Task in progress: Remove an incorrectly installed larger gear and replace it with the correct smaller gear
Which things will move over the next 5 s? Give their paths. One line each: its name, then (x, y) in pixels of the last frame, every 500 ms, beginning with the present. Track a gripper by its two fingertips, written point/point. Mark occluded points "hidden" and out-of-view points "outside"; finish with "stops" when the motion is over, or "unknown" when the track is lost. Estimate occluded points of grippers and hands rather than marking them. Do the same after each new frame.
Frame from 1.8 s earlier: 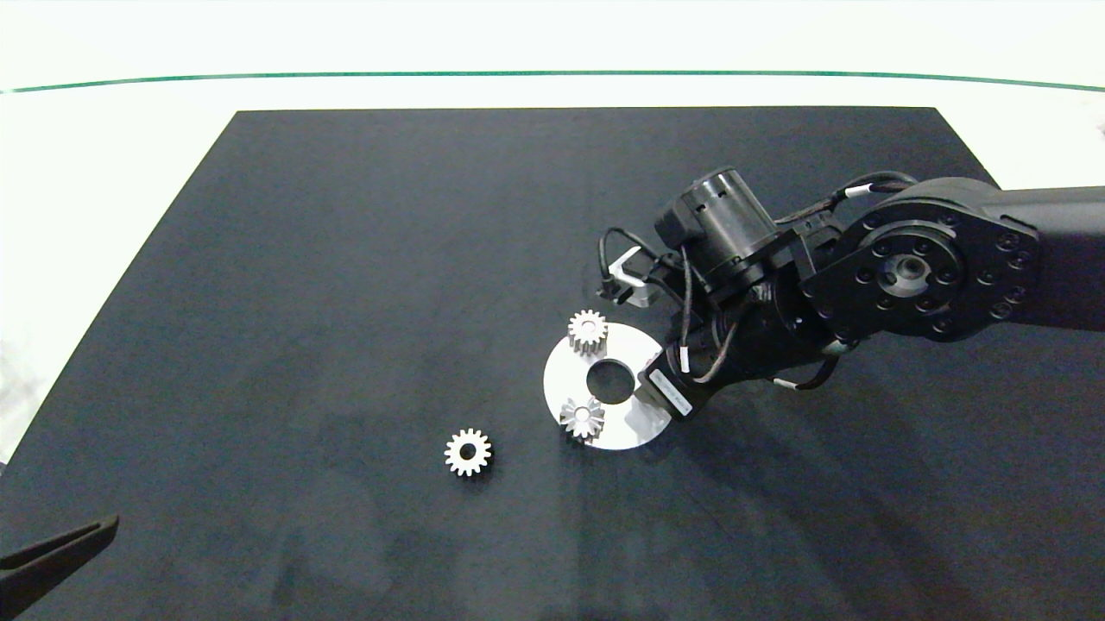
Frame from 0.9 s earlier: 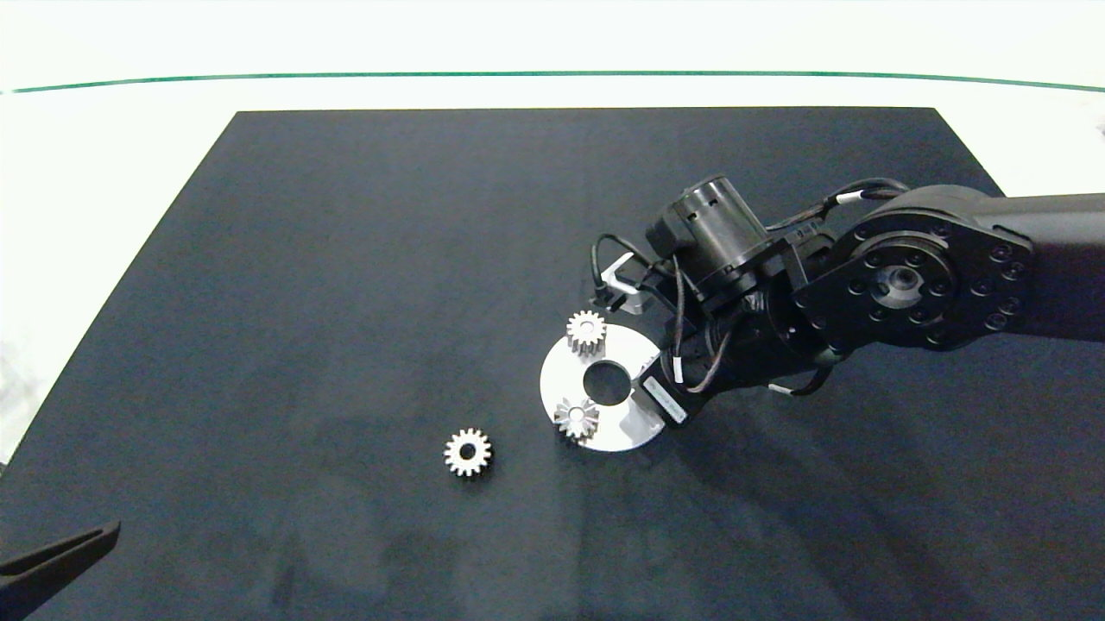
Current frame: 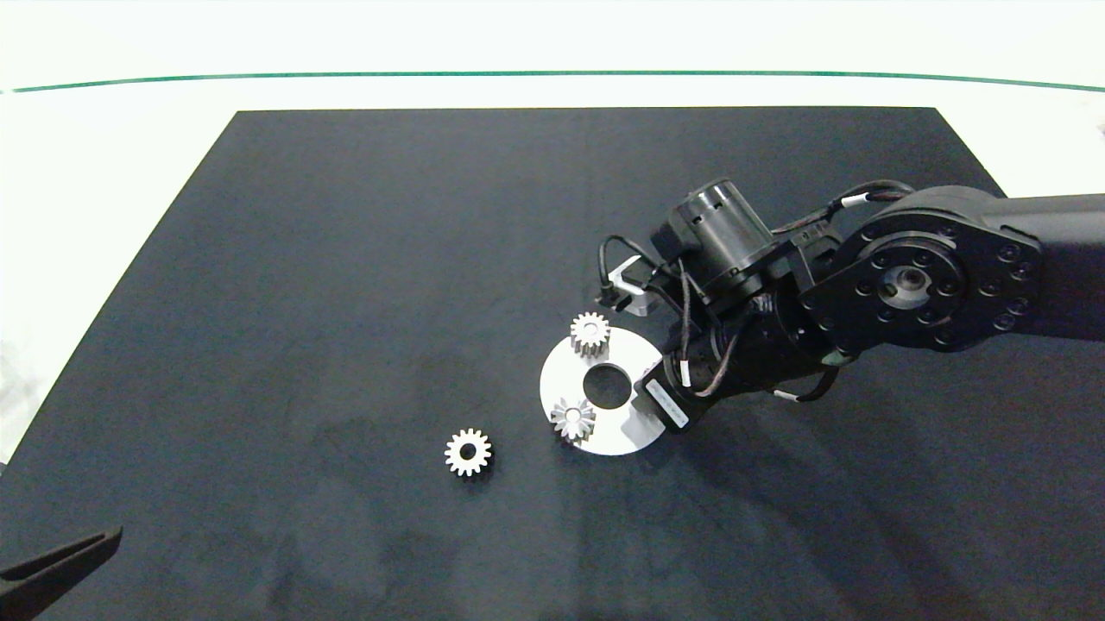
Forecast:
large silver gear: hidden hidden (680, 367) (746, 358) (784, 355) (797, 356) (806, 357) stops
robot's left gripper: outside/(109, 542) outside/(111, 547) outside/(114, 550) outside/(120, 542) outside/(128, 536) (3, 454)/(139, 519) (18, 452)/(147, 527) (103, 482)/(202, 586) (253, 443)/(333, 542) (345, 437)/(418, 539) (405, 435)/(474, 536)
robot's right gripper: (648, 389)/(664, 374) (650, 377)/(666, 361) (656, 360)/(673, 344) (739, 339)/(757, 326) (787, 351)/(806, 340) (767, 357)/(843, 323) (774, 366)/(852, 331) (831, 356)/(923, 316) (946, 324)/(1057, 280) (1002, 317)/outside (1022, 326)/outside

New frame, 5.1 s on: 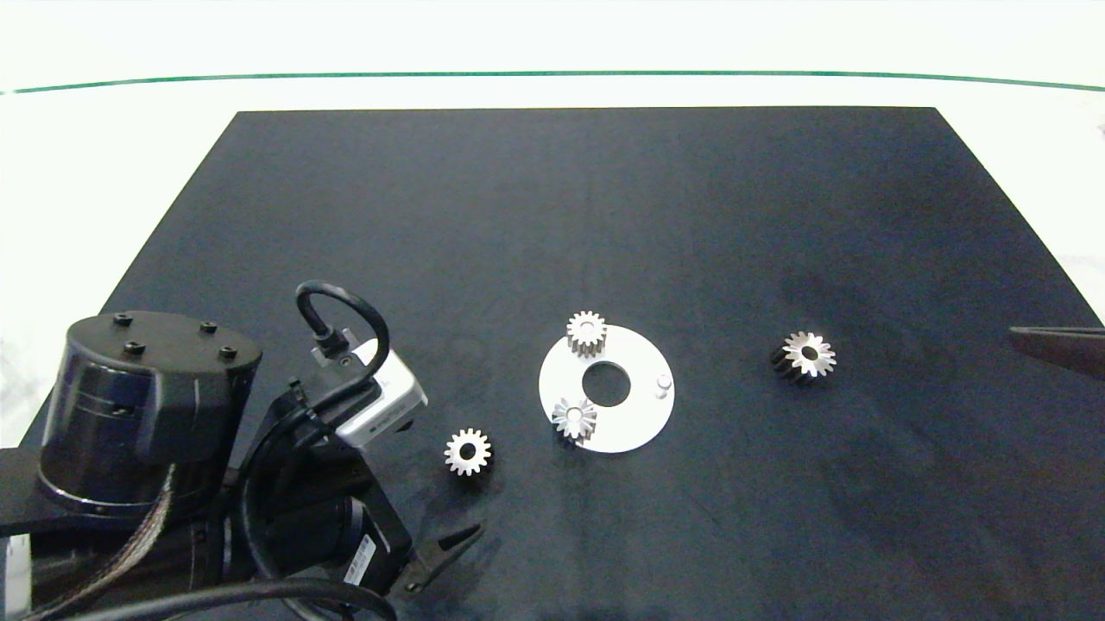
small silver gear: (468, 454) (468, 454) (468, 454) (468, 454) (468, 454) (469, 454) (470, 454) (471, 454) (468, 451) (473, 444) (505, 424)
robot's left gripper: (410, 431)/(479, 531) (431, 426)/(499, 516) (449, 424)/(515, 507) (454, 429)/(514, 503) (454, 430)/(505, 491) (460, 433)/(501, 481) (463, 440)/(494, 476) (469, 445)/(490, 470) (474, 449)/(486, 464) (470, 443)/(482, 458) (480, 426)/(493, 444)
robot's right gripper: (1023, 327)/outside (1023, 334)/outside (1017, 354)/outside (1018, 361)/outside (1017, 360)/outside (1016, 360)/outside (1012, 367)/outside (1012, 369)/outside (1015, 370)/outside (1023, 370)/outside (1064, 379)/outside

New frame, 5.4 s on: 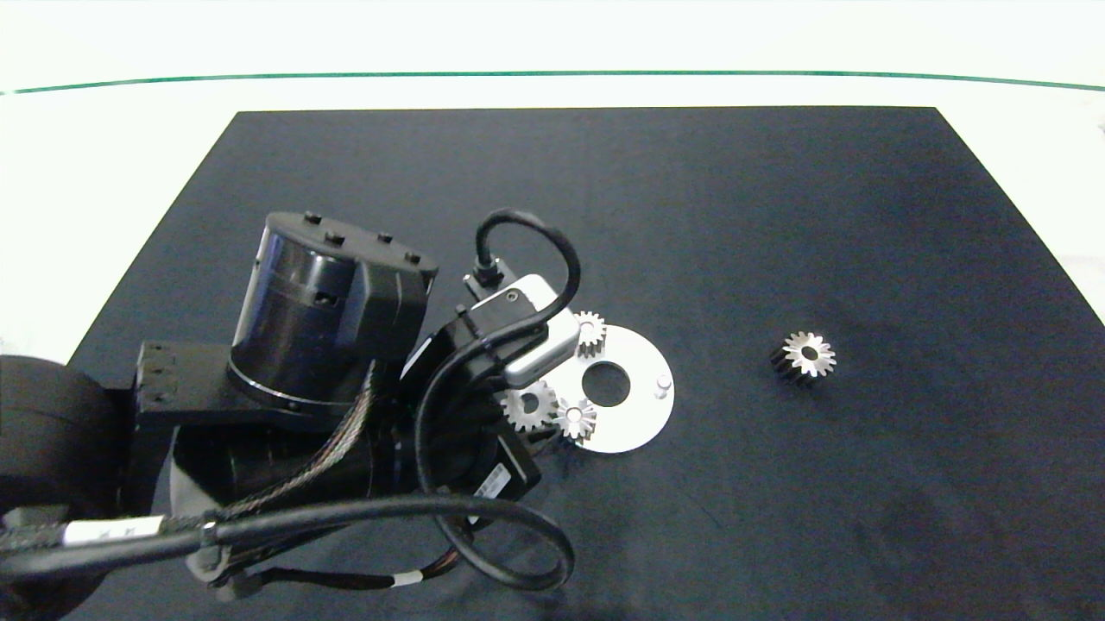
small silver gear: (530, 407) (615, 398) (666, 393) hidden hidden hidden (670, 380) (669, 384) (668, 387) stops
robot's left gripper: (536, 398)/(550, 419) (637, 378)/(652, 397) (676, 383)/(690, 401) (685, 382)/(698, 399) (678, 375)/(691, 391) (668, 371)/(680, 387) (662, 375)/(675, 391) (662, 381)/(674, 397) (664, 379)/(677, 396) (637, 346)/(701, 429) (635, 342)/(700, 426)

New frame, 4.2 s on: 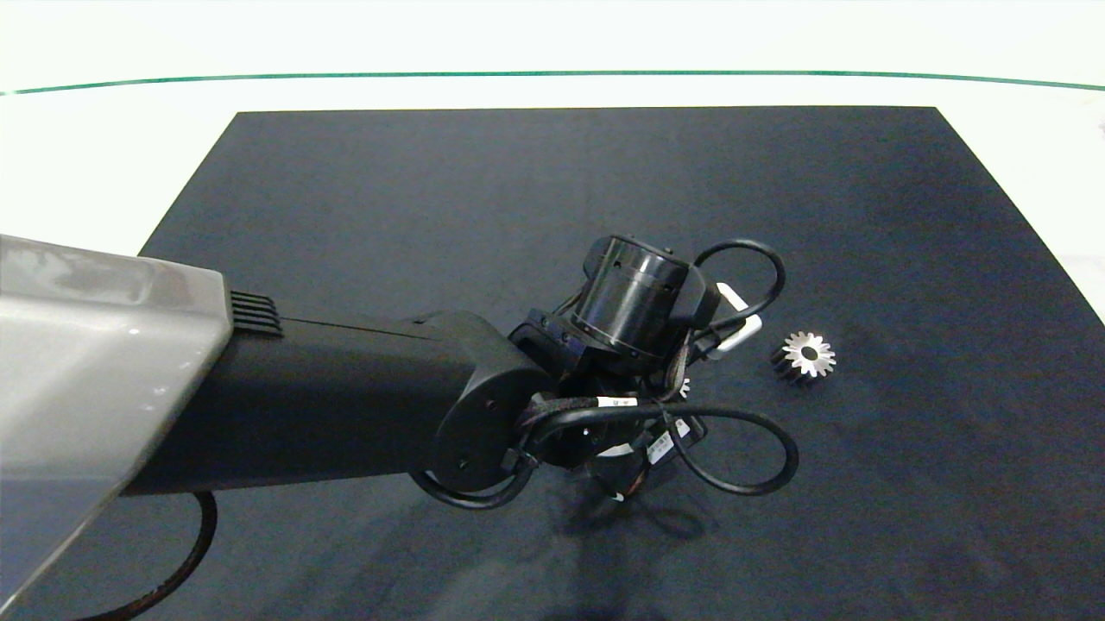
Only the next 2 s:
robot's left gripper: (651, 363)/(688, 413) (637, 345)/(701, 429) (629, 334)/(696, 420) (529, 268)/(607, 353) (222, 213)/(334, 283)

